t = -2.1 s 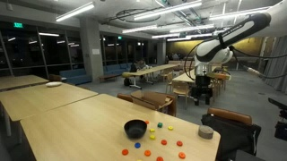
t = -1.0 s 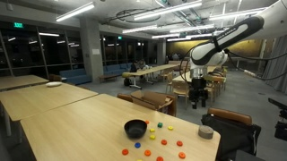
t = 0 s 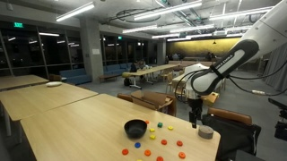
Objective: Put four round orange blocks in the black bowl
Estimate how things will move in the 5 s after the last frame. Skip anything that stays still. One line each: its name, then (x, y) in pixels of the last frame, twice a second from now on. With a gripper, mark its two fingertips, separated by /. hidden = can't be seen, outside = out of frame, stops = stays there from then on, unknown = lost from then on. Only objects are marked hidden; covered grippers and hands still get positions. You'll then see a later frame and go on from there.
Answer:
gripper: (199, 120)/(195, 127) (198, 128)/(192, 136) (193, 138)/(186, 146) (188, 145)/(179, 152) (189, 149)/(180, 156) (190, 151)/(181, 158) (189, 152)/(181, 159) (188, 153)/(180, 159) (187, 153)/(179, 159) (187, 153)/(179, 159) (183, 155)/(179, 159)

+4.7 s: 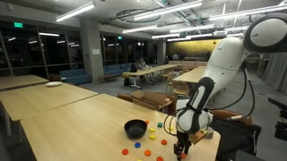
round orange block: (182, 155) (181, 156) (176, 147) (168, 137) (154, 127) (143, 126) (138, 127) (137, 130) (136, 133) stops
gripper: (186, 154)/(179, 159) (183, 155)/(179, 159) (180, 148)/(177, 152) (170, 136)/(167, 140) (155, 125)/(153, 129) (144, 124)/(142, 128) (138, 125)/(137, 129) (137, 126)/(135, 132) (138, 123)/(135, 131) (145, 118)/(142, 126) (156, 118)/(152, 125)

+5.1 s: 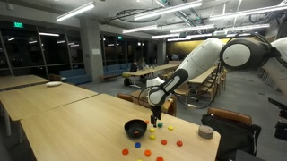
round red-orange block: (164, 142) (164, 142) (164, 142) (164, 142) (164, 142) (164, 142) (163, 140) (159, 136) (154, 131) (145, 126) (140, 128)
gripper: (159, 120)/(155, 127) (167, 128)/(162, 135) (170, 137)/(165, 144) (168, 139)/(163, 146) (167, 139)/(162, 146) (166, 140)/(161, 146) (164, 140)/(162, 144) (163, 137)/(161, 141) (154, 129)/(153, 132) (145, 123)/(143, 126) (140, 126)/(139, 130)

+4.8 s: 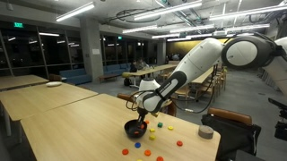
round red-orange block: (141, 127) (139, 129) (136, 129) stops
gripper: (141, 124)/(140, 128) (139, 128)/(137, 132) (137, 127)/(136, 132) (140, 122)/(138, 131) (149, 115)/(146, 123) (163, 116)/(160, 124) (175, 121)/(170, 128) (180, 128)/(174, 134) (181, 133)/(175, 139) (183, 137)/(177, 143) (184, 138)/(178, 145)

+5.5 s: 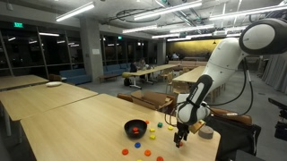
round red-orange block: (179, 143) (179, 143) (179, 143) (179, 143) (178, 144) (178, 141) (167, 131) (155, 125) (146, 124) (140, 128) (138, 131)
gripper: (185, 140)/(178, 147) (185, 142)/(178, 149) (184, 142)/(177, 148) (182, 142)/(176, 148) (179, 142)/(176, 145) (179, 139)/(176, 142) (168, 130)/(165, 133) (156, 122)/(154, 125) (146, 122)/(144, 125) (139, 126)/(137, 129) (138, 125)/(135, 131)

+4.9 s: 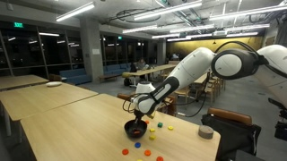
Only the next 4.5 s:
gripper: (138, 125)/(136, 130) (139, 123)/(136, 132) (141, 123)/(138, 132) (147, 126)/(144, 134) (153, 137)/(148, 145) (153, 143)/(148, 152) (151, 148)/(146, 157) stops

